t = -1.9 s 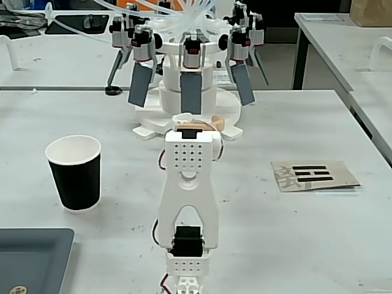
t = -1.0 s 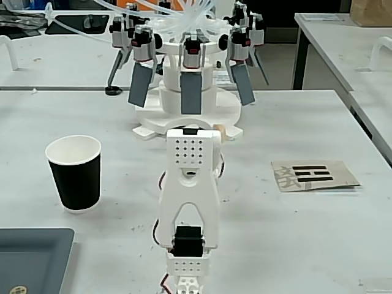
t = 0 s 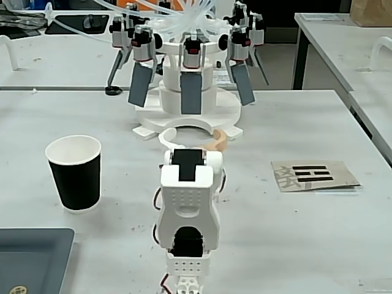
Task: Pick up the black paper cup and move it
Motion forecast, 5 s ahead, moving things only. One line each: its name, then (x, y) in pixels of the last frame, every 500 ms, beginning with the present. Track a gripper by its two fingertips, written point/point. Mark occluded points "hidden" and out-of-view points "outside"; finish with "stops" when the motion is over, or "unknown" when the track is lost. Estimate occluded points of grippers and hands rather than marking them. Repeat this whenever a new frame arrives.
white and tan robot gripper: (174, 130)/(216, 131) (159, 130)/(216, 130) (132, 129)/(204, 124) (96, 135)/(177, 119) (73, 157)/(154, 131) (53, 167)/(133, 136) (41, 169)/(119, 136) (33, 169)/(109, 136) (27, 170)/(100, 137) (25, 174)/(97, 141) (33, 170)/(95, 145)

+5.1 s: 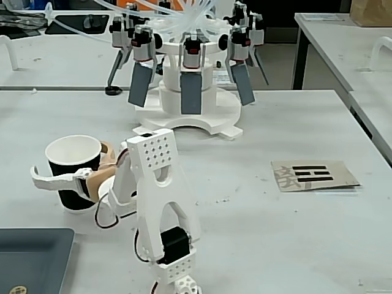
black paper cup: (75, 173) (77, 171) (83, 167) (87, 165) (93, 170) (104, 165) (125, 156) (147, 146) (168, 138) (188, 131) (194, 122)
white and tan robot gripper: (34, 169)/(94, 145) (53, 157)/(95, 145) (64, 151)/(95, 145) (68, 149)/(99, 143) (73, 154)/(105, 148) (85, 149)/(117, 144) (106, 139)/(138, 136) (131, 130)/(162, 128) (155, 124)/(183, 123) (179, 118)/(205, 119) (187, 111)/(211, 111)

